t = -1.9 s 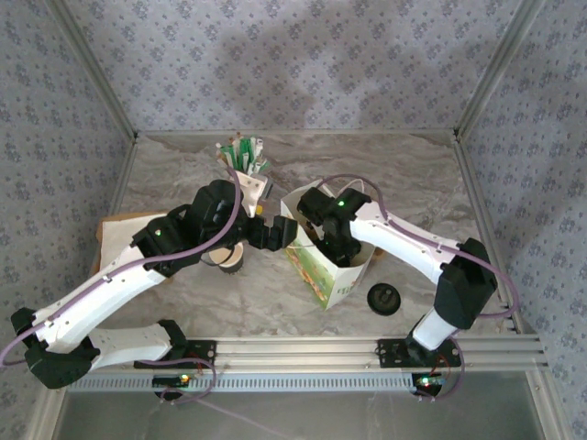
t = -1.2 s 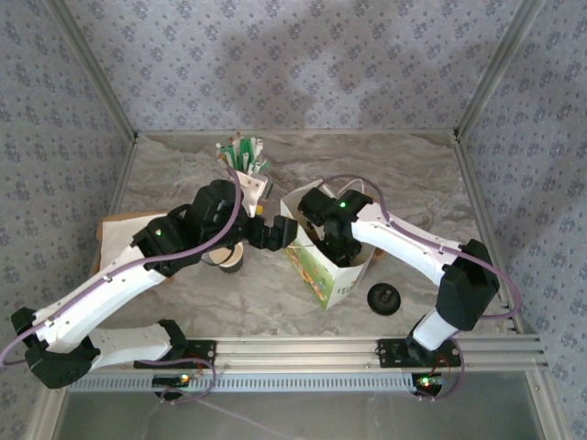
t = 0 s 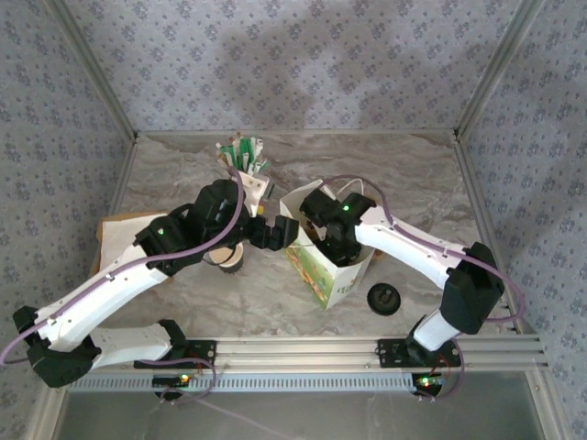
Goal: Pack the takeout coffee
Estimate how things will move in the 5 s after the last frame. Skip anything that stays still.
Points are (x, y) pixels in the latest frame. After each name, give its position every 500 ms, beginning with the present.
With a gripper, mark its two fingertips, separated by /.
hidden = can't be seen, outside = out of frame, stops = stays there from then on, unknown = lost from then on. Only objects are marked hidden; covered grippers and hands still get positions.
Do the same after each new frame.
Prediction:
white and green paper bag: (325, 243) (325, 243) (324, 244) (322, 246) (322, 248) (322, 250) (325, 254) (328, 258) stops
coffee cup with black lid: (335, 257) (333, 256) (330, 256) (327, 256) (323, 257) (322, 258) (323, 261) (326, 264) (327, 266) stops
brown pulp cup carrier: (320, 246) (320, 246) (318, 246) (317, 246) (315, 247) (315, 249) (316, 252) (320, 256) stops
robot's right gripper: (321, 267)/(340, 258) (317, 264)/(336, 255) (315, 262)/(333, 253) (310, 259)/(329, 250) (306, 258)/(325, 250) (307, 260)/(325, 251) (307, 264)/(327, 254) (309, 268)/(331, 257) (311, 270)/(335, 259) stops

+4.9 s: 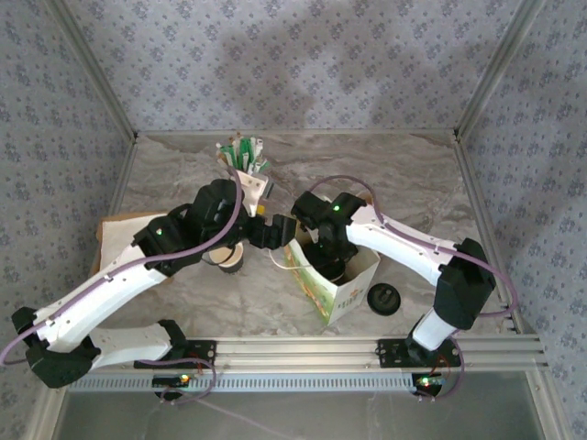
robot's right gripper: (311, 270)/(338, 258) (310, 269)/(339, 256) (310, 268)/(339, 254) (309, 267)/(339, 253) (309, 267)/(340, 252) (309, 265)/(342, 251) (309, 264)/(342, 249) (309, 262)/(342, 247) (308, 258)/(342, 243) (309, 254)/(343, 238) (314, 250)/(341, 238)

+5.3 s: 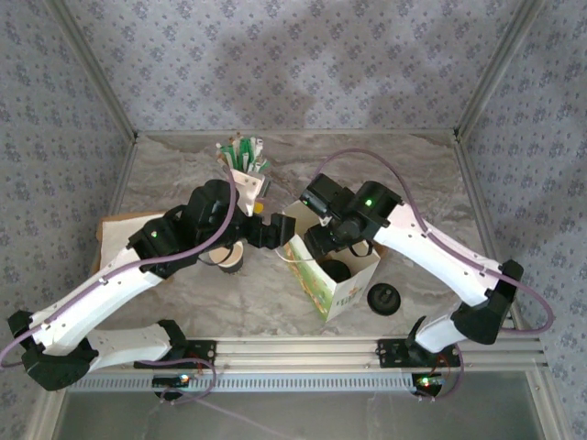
robot's left gripper: (263, 208)/(293, 220) (263, 208)/(293, 220) (266, 208)/(296, 221) (266, 202)/(296, 215) (253, 200)/(280, 214) (228, 209)/(254, 221) (224, 227)/(252, 235) (232, 238)/(258, 242) (236, 247)/(255, 248) (245, 252)/(261, 253) (255, 255)/(270, 256)
robot's right gripper: (317, 247)/(340, 237) (322, 244)/(340, 236) (324, 237)/(342, 230) (337, 236)/(355, 228) (357, 238)/(376, 230) (391, 234)/(413, 228) (414, 238)/(438, 234) (415, 251)/(441, 249) (405, 255)/(429, 255) (388, 272)/(401, 274) (377, 285)/(385, 288)

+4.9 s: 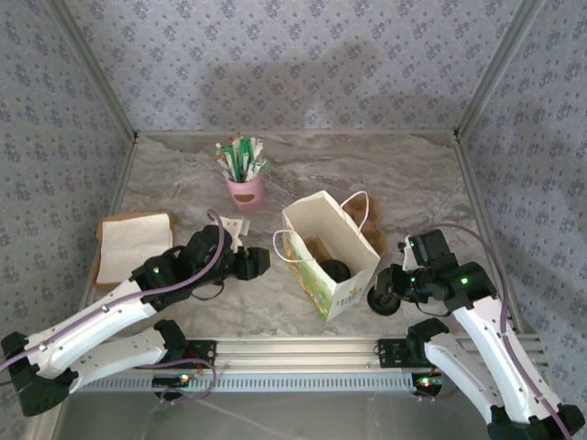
white and green paper bag: (328, 255) (328, 255) (324, 252) (316, 248) (308, 246) (304, 243) (302, 240) stops
coffee cup with black lid: (332, 270) (332, 270) (327, 269) (320, 267) (314, 264) (309, 261) (305, 259) stops
brown pulp cup carrier: (323, 258) (323, 258) (319, 258) (312, 255) (305, 252) (302, 249) (299, 247) stops
robot's left gripper: (254, 254)/(269, 255) (264, 254)/(278, 255) (267, 248)/(282, 248) (262, 239)/(276, 238) (256, 233)/(269, 230) (254, 230)/(267, 227) (252, 227)/(265, 223) (252, 220)/(264, 215) (243, 219)/(259, 213) (211, 210)/(239, 199) (203, 180)/(225, 169)
robot's right gripper: (378, 285)/(387, 287) (373, 283)/(381, 286) (365, 282)/(373, 285) (358, 277)/(366, 280) (351, 274)/(358, 277) (345, 272)/(353, 275) (341, 273)/(348, 275) (336, 273)/(343, 275) (345, 271)/(356, 274) (351, 242)/(375, 248) (356, 216)/(383, 226)

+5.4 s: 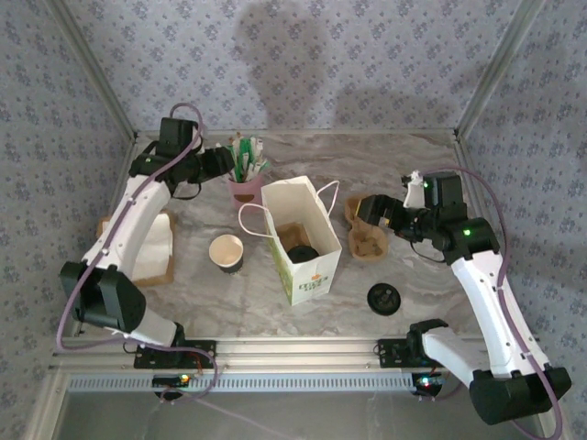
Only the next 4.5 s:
robot's left gripper: (214, 169)/(230, 162) (219, 172)/(230, 168) (224, 176)/(233, 174) (225, 177)/(232, 175) (226, 174)/(230, 173) (224, 174)/(227, 174) (216, 168)/(219, 167) (200, 167)/(205, 166) (188, 185)/(218, 180) (204, 188)/(236, 187)

